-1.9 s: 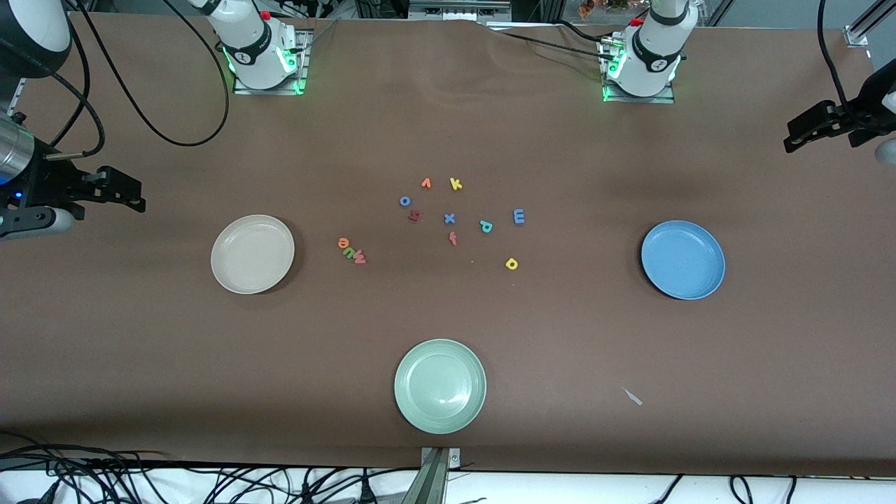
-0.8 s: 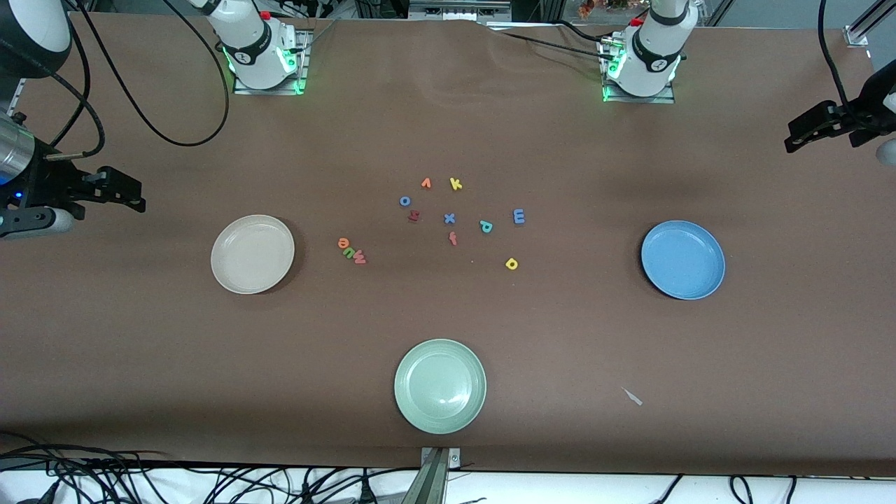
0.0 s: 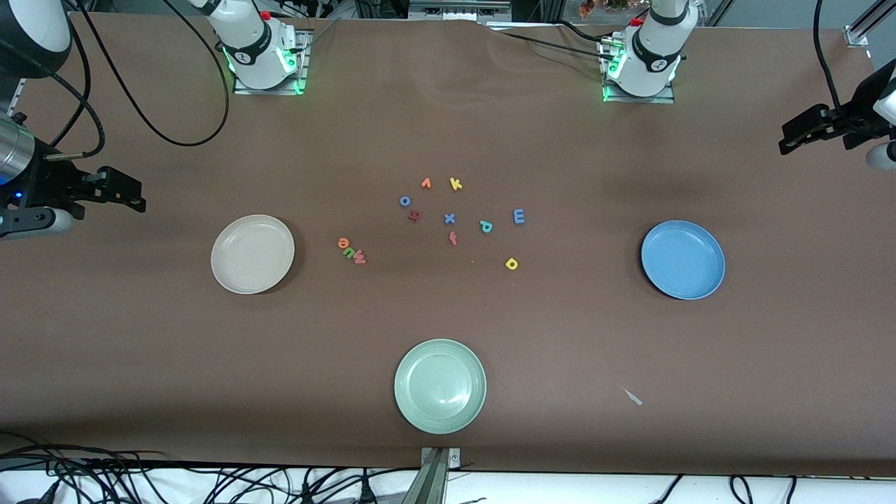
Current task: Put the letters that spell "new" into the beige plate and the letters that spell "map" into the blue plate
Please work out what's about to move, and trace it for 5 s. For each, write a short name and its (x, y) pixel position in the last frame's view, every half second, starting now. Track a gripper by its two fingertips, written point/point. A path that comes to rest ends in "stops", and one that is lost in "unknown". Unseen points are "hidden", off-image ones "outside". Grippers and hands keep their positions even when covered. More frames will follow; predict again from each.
robot's left gripper: (783, 148)/(843, 143) (786, 152)/(846, 146) (786, 153)/(845, 147) (782, 163)/(838, 159) (785, 166)/(842, 166) (769, 166)/(826, 168) (769, 166)/(826, 168) (771, 166)/(828, 168) (765, 175)/(821, 177) (693, 195)/(743, 201) (576, 212)/(619, 218)

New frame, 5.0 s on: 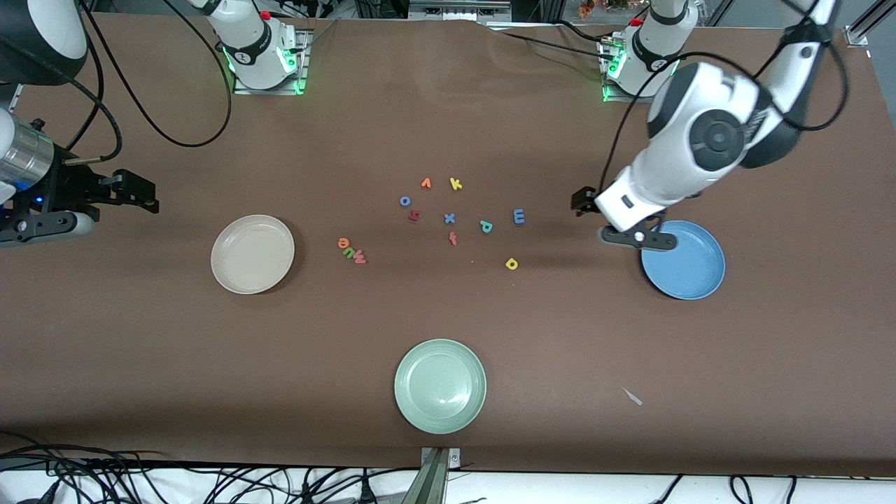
blue letter m: (518, 216) hidden hidden hidden hidden hidden hidden hidden hidden hidden (683, 274)
robot's left gripper: (581, 212)/(624, 218) (532, 208)/(570, 212) (510, 217)/(545, 216) (504, 216)/(535, 214) (507, 214)/(526, 213) (516, 216)/(526, 215) (561, 228)/(572, 228) (659, 248)/(672, 250) (689, 264)/(704, 267) (650, 267)/(691, 272) (563, 267)/(603, 264)
robot's right gripper: (101, 215)/(155, 208) (134, 219)/(186, 208) (158, 230)/(207, 218) (175, 233)/(222, 221) (188, 239)/(232, 229) (246, 250)/(285, 243) (306, 245)/(344, 236) (314, 245)/(349, 234) (329, 240)/(362, 227) (329, 243)/(361, 229) (331, 245)/(354, 235)

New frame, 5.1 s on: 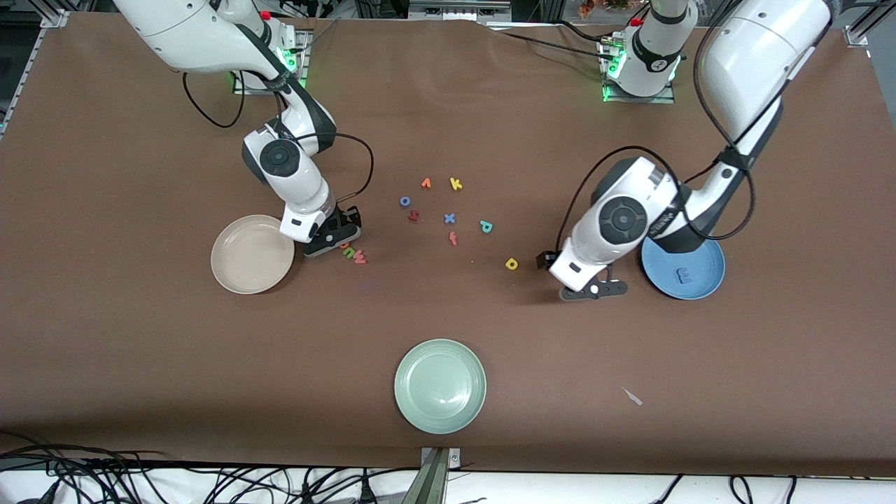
yellow letter a: (511, 263) hidden hidden hidden hidden hidden hidden hidden hidden (679, 258) (679, 258)
orange letter e: (343, 242) (342, 245) (336, 248) (290, 256) (262, 260) stops
robot's left gripper: (547, 265)/(586, 261) (513, 267)/(548, 258) (501, 265)/(534, 255) (499, 264)/(526, 255) (503, 264)/(521, 258) (506, 264)/(517, 260) (530, 269)/(542, 265) (591, 255)/(605, 254) (663, 258)/(676, 260) (681, 257)/(699, 260) (637, 250)/(677, 250)
robot's right gripper: (331, 245)/(352, 236) (334, 245)/(346, 240) (328, 248)/(338, 243) (275, 257)/(286, 252) (248, 258)/(272, 248) (306, 248)/(331, 236) (337, 250)/(360, 237) (337, 255)/(361, 240) (336, 260)/(359, 244) (336, 258)/(358, 244) (343, 257)/(353, 250)

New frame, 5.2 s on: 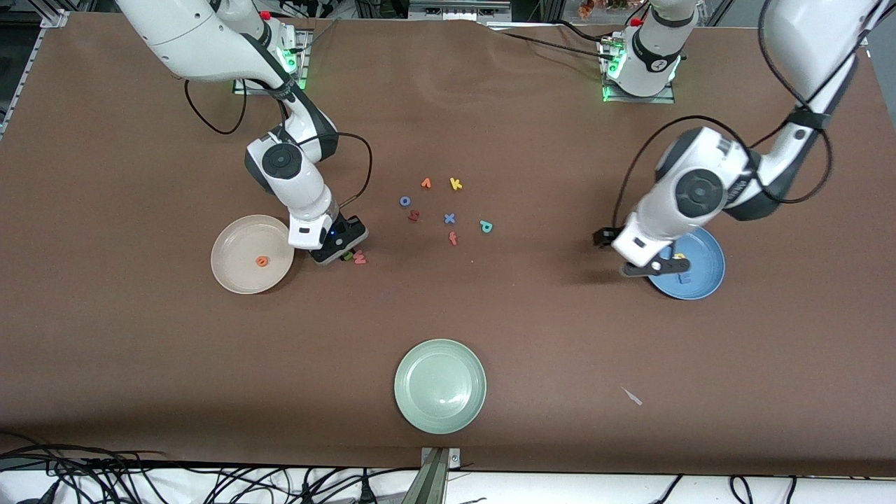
teal letter p: (486, 225) hidden hidden hidden hidden hidden hidden hidden hidden (657, 262) (657, 262)
green letter n: (346, 255) (305, 261) (265, 268) (232, 273) (232, 273) (232, 273) (232, 273) (232, 273) (232, 273) (232, 273) hidden
robot's left gripper: (602, 244)/(641, 241) (512, 224)/(547, 215) (483, 233)/(511, 214) (474, 239)/(498, 218) (478, 236)/(490, 224) (486, 233)/(493, 227) (524, 238)/(534, 232) (595, 251)/(607, 249) (662, 254)/(675, 256) (672, 246)/(706, 251) (708, 225)/(754, 226)
robot's right gripper: (342, 258)/(350, 252) (302, 265)/(311, 258) (238, 264)/(256, 253) (278, 258)/(303, 243) (321, 269)/(346, 257) (355, 262)/(380, 252) (348, 268)/(373, 258) (355, 267)/(373, 260) (329, 272)/(340, 268) (265, 274)/(276, 269) (232, 267)/(258, 258)

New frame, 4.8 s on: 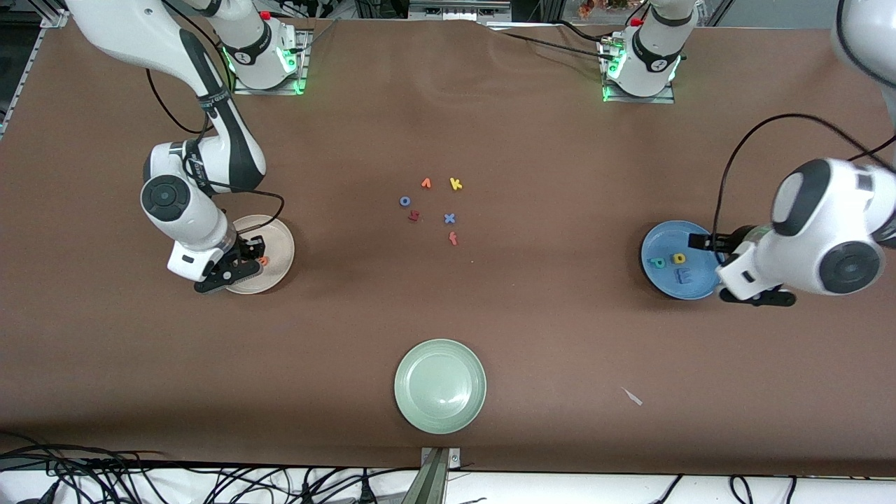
robot's left gripper: (696, 238)/(741, 241) (729, 209)/(777, 207) (765, 185)/(816, 177) (770, 169)/(827, 164) (768, 180)/(825, 174) (767, 180)/(823, 175) (758, 180)/(815, 176) stops
robot's right gripper: (237, 269)/(254, 263) (212, 256)/(253, 245) (151, 230)/(199, 222) (134, 207)/(185, 199) (120, 198)/(174, 191) (110, 199)/(165, 192) (63, 197)/(123, 193) (73, 200)/(131, 195) (78, 200)/(136, 196) stops

